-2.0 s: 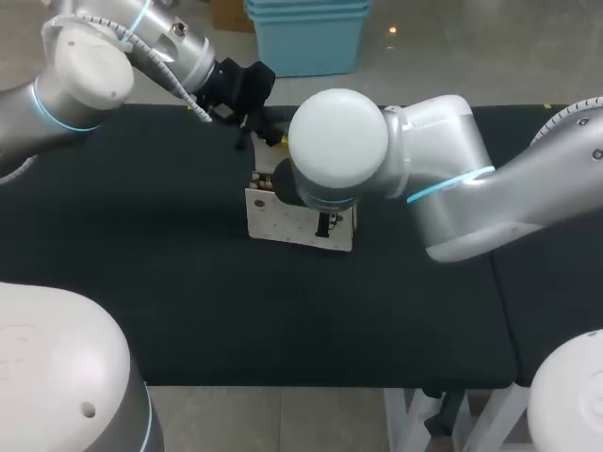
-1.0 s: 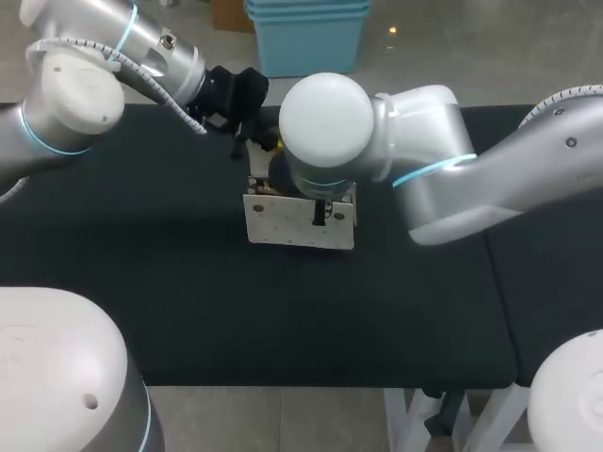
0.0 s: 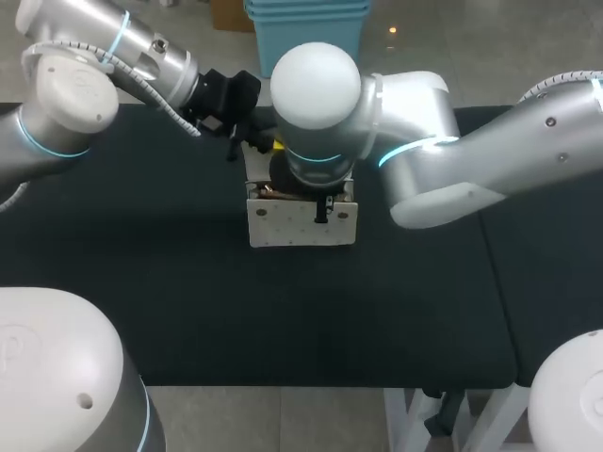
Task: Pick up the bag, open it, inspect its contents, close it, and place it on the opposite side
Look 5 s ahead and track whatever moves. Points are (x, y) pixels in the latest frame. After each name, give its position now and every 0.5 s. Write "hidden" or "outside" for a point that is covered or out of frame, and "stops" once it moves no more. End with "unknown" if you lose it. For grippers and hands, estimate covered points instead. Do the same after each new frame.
white handbag: (301, 192) (301, 192) (301, 192) (301, 192) (299, 193) (297, 195) (295, 194) (294, 192) (292, 200) (291, 206) (291, 207)
robot's left gripper: (281, 143) (281, 143) (281, 142) (281, 142) (281, 142) (280, 142) (280, 142) (282, 144) (283, 162) (281, 160) (283, 167)
robot's right gripper: (325, 192) (328, 195) (327, 195) (327, 195) (326, 194) (324, 172) (332, 161) (344, 181) (337, 199) (330, 213) (326, 233)

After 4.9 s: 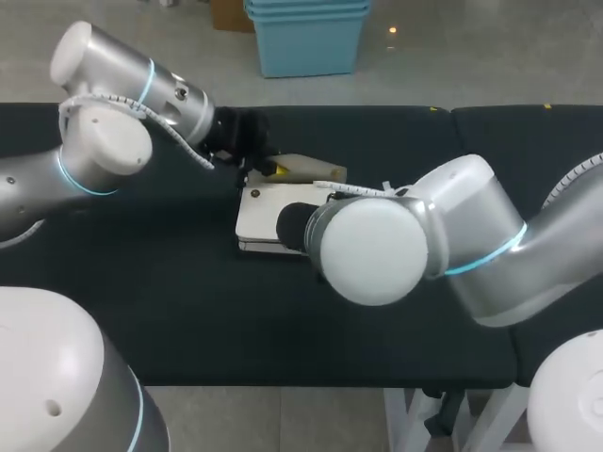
white handbag: (291, 206) (291, 208) (290, 210) (289, 211) (289, 211) (290, 212) (290, 215) (290, 218) (290, 215) (290, 218) (289, 222)
robot's left gripper: (283, 167) (284, 169) (283, 174) (283, 174) (285, 173) (286, 175) (282, 183) (277, 184) (274, 174) (275, 181) (269, 206)
robot's right gripper: (326, 228) (318, 248) (309, 247) (314, 241) (316, 237) (317, 232) stops

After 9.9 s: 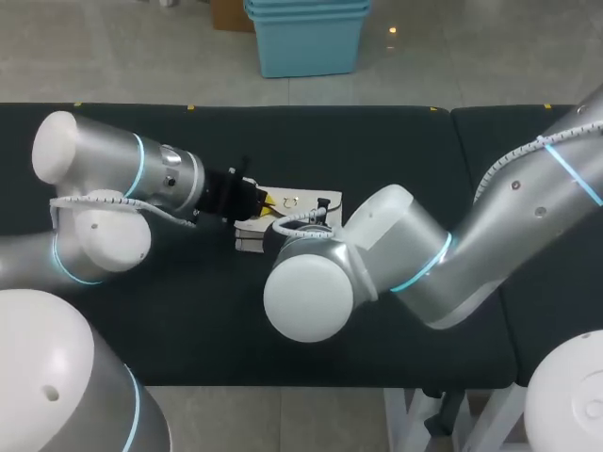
robot's left gripper: (268, 204) (265, 206) (260, 198) (253, 197) (237, 192) (226, 192) (224, 183) (228, 183) (233, 173) (220, 174) (218, 179)
robot's right gripper: (318, 231) (318, 231) (318, 232) (318, 231) (315, 223) (327, 200) (337, 176) (345, 165) (350, 157) (363, 158) (371, 168)

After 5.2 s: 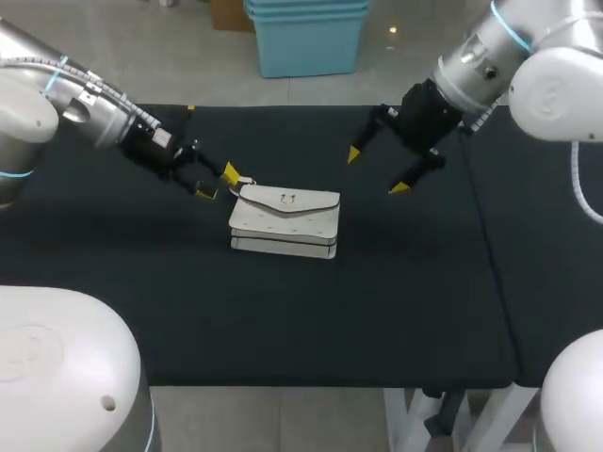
robot's left gripper: (219, 183) (218, 183) (219, 193) (229, 191) (239, 193) (243, 191) (248, 196) (248, 196) (247, 197) (241, 196) (244, 203)
robot's right gripper: (376, 173) (377, 178) (363, 186) (343, 191) (338, 202) (335, 203) (332, 210) (333, 210) (334, 211) (353, 200) (375, 191)

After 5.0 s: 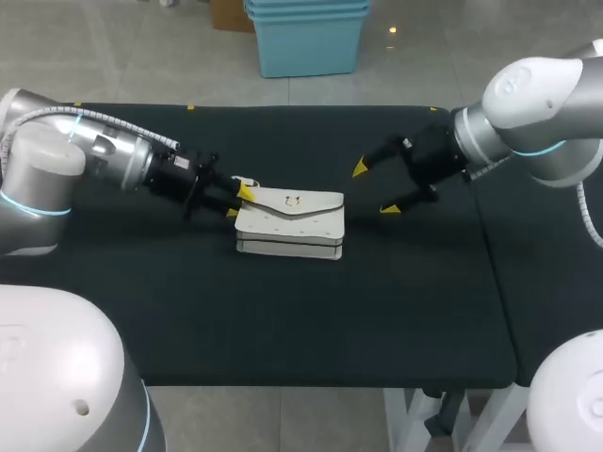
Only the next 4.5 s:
white handbag: (290, 222) (286, 221) (282, 220) (273, 214) (246, 193) (201, 166) (162, 150) (127, 139) (114, 137) (113, 141)
robot's left gripper: (244, 203) (242, 215) (237, 214) (232, 205) (203, 182) (157, 152) (117, 138) (83, 129) (64, 125) (62, 126)
robot's right gripper: (375, 191) (387, 191) (404, 185) (410, 181) (431, 161) (469, 135) (489, 123) (494, 118) stops

